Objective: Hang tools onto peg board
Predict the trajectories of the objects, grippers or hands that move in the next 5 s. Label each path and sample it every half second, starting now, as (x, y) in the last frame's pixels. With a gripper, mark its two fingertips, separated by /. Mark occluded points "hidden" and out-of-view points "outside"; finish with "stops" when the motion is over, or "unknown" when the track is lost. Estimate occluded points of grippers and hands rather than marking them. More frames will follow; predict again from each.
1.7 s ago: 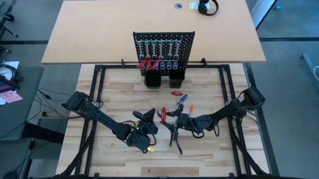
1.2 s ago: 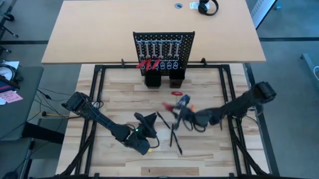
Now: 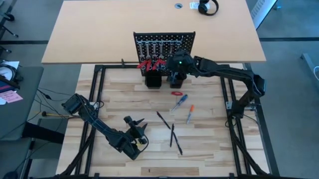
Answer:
red-handled tool: (163, 62) (165, 62) (166, 62) (169, 60) (168, 60) (165, 62) (163, 62) stops
red-handled tool: (177, 93) (177, 93) (177, 93) (177, 93) (177, 93) (177, 93) (177, 93) (177, 93) (177, 93) (176, 96) (173, 101)
blue screwdriver: (180, 102) (180, 102) (180, 102) (180, 102) (180, 102) (180, 102) (180, 102) (180, 102) (180, 102) hidden (190, 122)
left gripper: (145, 118)/(148, 123) (145, 119)/(148, 124) (146, 119)/(149, 124) (147, 119)/(150, 124) (149, 120)/(152, 125) (151, 121)/(153, 126) stops
right gripper: (165, 65)/(166, 62) (167, 64)/(168, 62) (168, 64)/(169, 62) (171, 62)/(172, 60) (170, 62)/(171, 60) (167, 64)/(169, 61) (168, 69)/(169, 65) (175, 90)/(177, 85) (177, 101)/(178, 95) (176, 100)/(178, 95) (174, 103)/(175, 98)

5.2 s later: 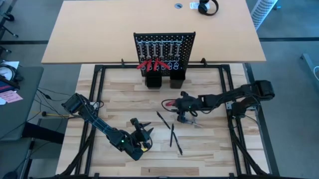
red-handled tool: (171, 103) (171, 104) (169, 103) (172, 94) (177, 71) (176, 53) (170, 54) (169, 57) (169, 59) (169, 61) (170, 63)
left gripper: (152, 122)/(154, 128) (152, 122)/(154, 128) (151, 123)/(153, 128) (153, 124)/(154, 130) (157, 127)/(158, 133) stops
right gripper: (172, 106)/(173, 101) (172, 106)/(173, 101) (171, 105)/(171, 102) (174, 96)/(175, 94) (180, 73)/(182, 71) (179, 55)/(181, 54) (174, 56)/(176, 54) (172, 57)/(174, 56) (172, 58)/(174, 56) (171, 61)/(174, 58) (171, 70)/(174, 66)

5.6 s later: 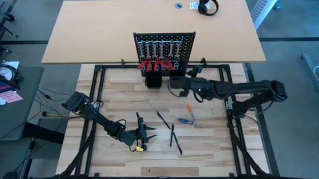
blue screwdriver: (189, 122) (189, 122) (189, 122) (189, 122) (189, 122) hidden hidden (178, 91) (181, 75) (180, 61) (177, 60)
orange-capped marker: (192, 114) (192, 114) (192, 114) (192, 114) hidden hidden (189, 110) hidden (188, 99) stops
right gripper: (171, 81)/(174, 76) (170, 79)/(173, 74) (168, 76)/(172, 72) (170, 93)/(172, 89) (180, 119)/(181, 112) (183, 123)/(184, 118) (180, 118)/(181, 116) (177, 101)/(179, 98) (179, 75)/(181, 73) (178, 62)/(180, 59) (176, 60)/(178, 58)

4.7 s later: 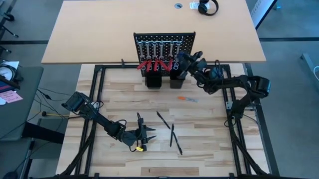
orange-capped marker: (188, 99) (188, 99) (188, 99) (188, 99) (188, 99) (188, 99) (188, 99) (186, 102) (184, 112) (181, 123) (180, 129)
left gripper: (156, 130)/(157, 136) (156, 130)/(157, 136) (156, 130)/(157, 136) (156, 130)/(157, 136) (156, 130)/(157, 136) (156, 130)/(157, 136) (156, 130)/(157, 136) (158, 129)/(158, 135) (165, 124)/(165, 133) (172, 120)/(172, 130) (178, 123)/(177, 131)
right gripper: (176, 60)/(178, 58) (175, 60)/(178, 57) (175, 60)/(178, 57) (174, 63)/(179, 58) (179, 75)/(184, 68) (189, 103)/(190, 96) (193, 102)/(194, 98) (191, 104)/(192, 102) (188, 114)/(188, 112) (184, 124)/(184, 122) (182, 129)/(182, 127)

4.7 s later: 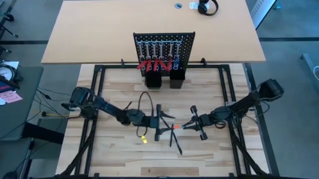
orange-capped marker: (180, 127) (180, 129) (178, 127) (179, 96) (177, 75) (174, 85) (167, 109) (172, 113) (171, 113) (170, 110) (168, 106)
left gripper: (175, 118)/(174, 129) (180, 126)/(178, 132) (182, 126)/(181, 129) (180, 95)/(179, 98) (179, 74)/(178, 77) (176, 72)/(175, 79) (169, 87)/(168, 95) (168, 107)/(166, 116) (168, 110)/(168, 118) (168, 112)/(169, 118) (165, 109)/(167, 115)
right gripper: (183, 128)/(182, 126) (182, 130)/(181, 128) (181, 126)/(179, 123) (185, 111)/(186, 108) (186, 108)/(187, 105) (185, 108)/(187, 106) (185, 109)/(187, 106) stops

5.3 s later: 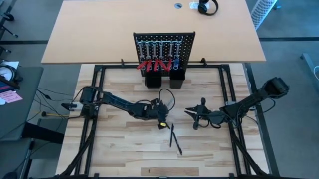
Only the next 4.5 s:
orange-capped marker: (167, 106) hidden hidden hidden hidden (180, 88) (179, 74) (177, 68) (175, 77) hidden
left gripper: (163, 107)/(165, 113) (163, 109)/(164, 113) (165, 113)/(165, 115) (165, 114)/(166, 117) (160, 115)/(161, 118) (153, 117)/(154, 121) stops
right gripper: (184, 111)/(185, 108) (184, 114)/(185, 111) (174, 115)/(175, 111) (164, 115)/(165, 111) (167, 106)/(168, 104) (177, 92)/(178, 90) (178, 75)/(179, 73) (176, 69)/(178, 67) (174, 70)/(178, 65) (173, 89)/(176, 82)

